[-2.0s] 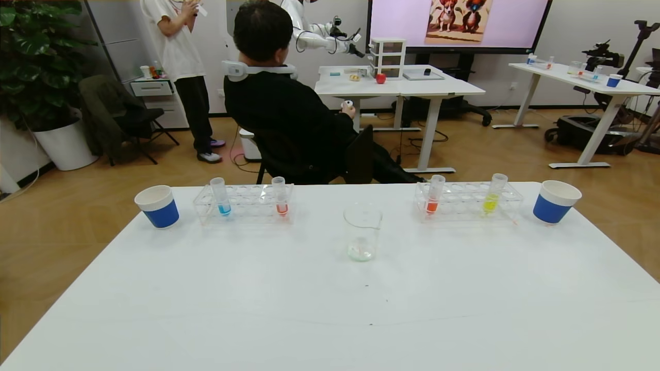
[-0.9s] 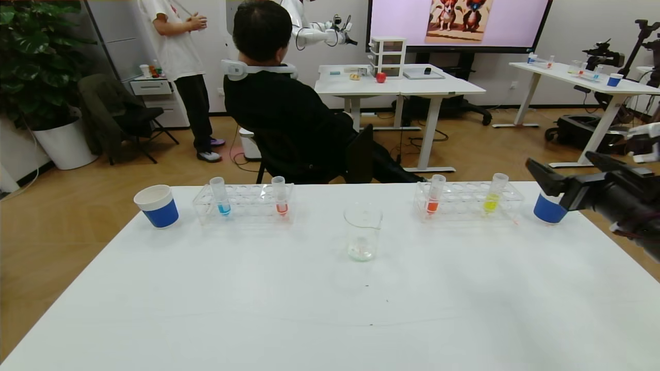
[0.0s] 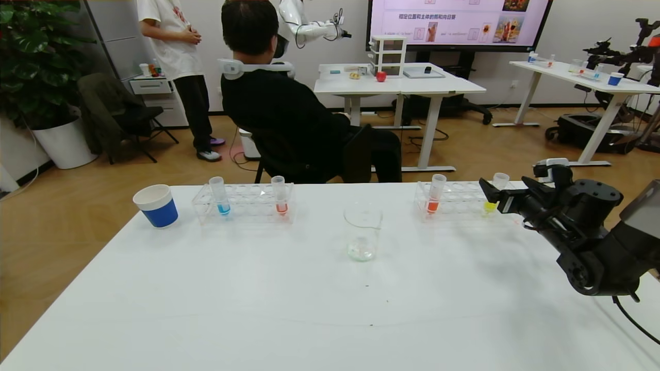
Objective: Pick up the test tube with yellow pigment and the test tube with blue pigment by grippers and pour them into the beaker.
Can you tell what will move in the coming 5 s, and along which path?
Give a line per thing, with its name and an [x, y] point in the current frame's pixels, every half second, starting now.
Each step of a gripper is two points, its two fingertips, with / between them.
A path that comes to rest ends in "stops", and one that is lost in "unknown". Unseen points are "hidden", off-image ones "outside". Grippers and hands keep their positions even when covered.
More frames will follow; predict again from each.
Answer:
test tube with yellow pigment: [495, 194] [495, 194] [495, 194] [496, 193] [498, 189] [504, 170] [486, 150] [425, 133] [382, 145] [372, 162] [373, 169]
right gripper: [480, 179]/[522, 177] [476, 179]/[517, 177] [473, 173]/[514, 171] [483, 174]/[505, 173] [489, 170]/[505, 169] [493, 152]/[511, 149] [472, 133]/[490, 130] [410, 118]/[429, 114] [363, 137]/[379, 123] [353, 161]/[364, 144] [353, 174]/[360, 157]

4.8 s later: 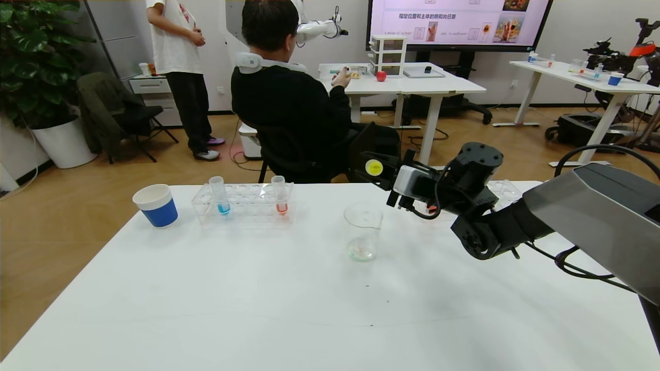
test tube with yellow pigment: [373, 167] [372, 173] [370, 178] [369, 178] [370, 174] [370, 169] [369, 162] [365, 151] [363, 148] [362, 148] [394, 140]
right gripper: [354, 171]/[362, 154] [353, 179]/[358, 162] [352, 187]/[354, 169] [351, 190]/[353, 172] [352, 184]/[353, 168] [353, 179]/[354, 164] [351, 172]/[353, 158] [347, 163]/[349, 149] [344, 162]/[347, 146] [341, 158]/[346, 140] [375, 134]/[389, 122]

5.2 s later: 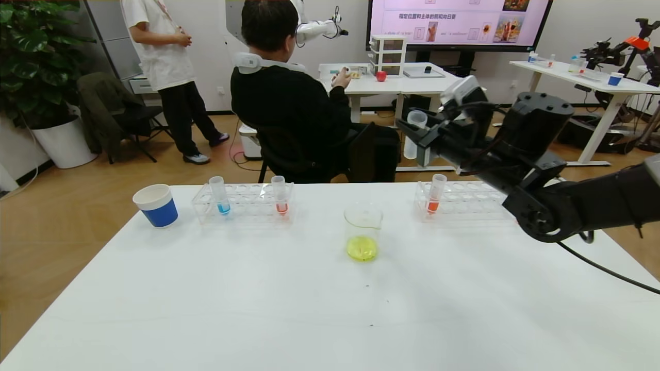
test tube with yellow pigment: [414, 135] [494, 153] [555, 152] [563, 161] [562, 172] [559, 184] [554, 193] stops
right gripper: [396, 121]/[415, 113] [477, 134]/[495, 130] [536, 132]/[553, 127] [547, 141]/[564, 137] [550, 152]/[567, 150] [548, 163]/[564, 161] [539, 168]/[569, 165] [511, 148]/[556, 144] [468, 107]/[517, 101] [527, 54]/[592, 48] outside

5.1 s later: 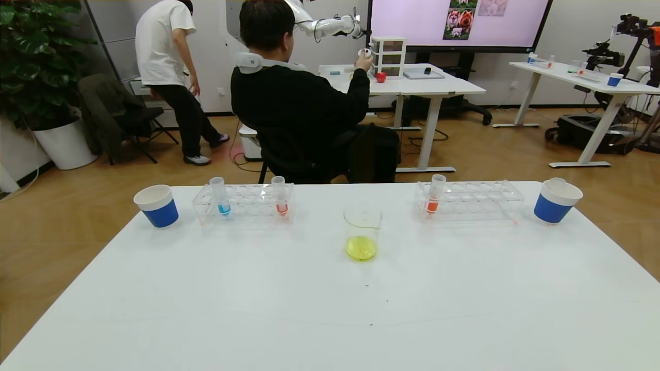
left gripper: outside outside outside outside outside outside [64, 162]/[137, 164] [113, 172]/[174, 173] [163, 183]/[211, 182] [192, 188]/[230, 186] [200, 185]/[229, 183]

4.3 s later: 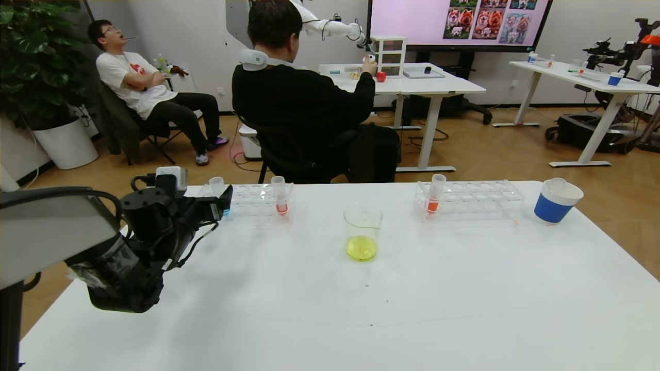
test tube with blue pigment: [221, 197] [220, 196] [220, 196] [219, 193] [216, 179] [236, 155] [284, 137] [320, 150] [348, 162] [352, 173] [355, 177]
left gripper: [189, 189]/[231, 187] [196, 186]/[230, 184] [204, 184]/[228, 182] [210, 180]/[226, 178] [207, 164]/[224, 163] [227, 139]/[246, 140] [279, 121]/[299, 125] [321, 136]/[337, 148] [360, 149]/[363, 169] [365, 163]/[368, 181] [367, 169]/[370, 186]

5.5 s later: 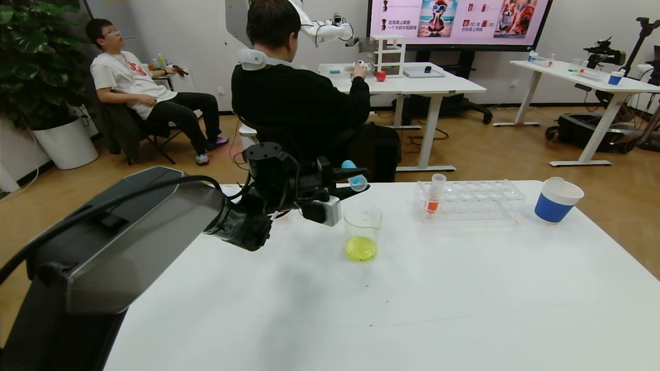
test tube with blue pigment: [355, 175] [356, 173] [356, 175] [356, 175] [356, 175] [347, 169] [294, 148] [242, 127] [172, 128] [131, 143] [130, 159]
left gripper: [368, 170]/[369, 187] [369, 170]/[369, 185] [370, 172]/[369, 187] [371, 174]/[369, 188] [372, 174]/[370, 188] [361, 166]/[360, 179] [297, 137]/[306, 143] [234, 108]/[251, 106] [160, 106]/[179, 103] [121, 123]/[139, 120] [122, 142]/[140, 139]

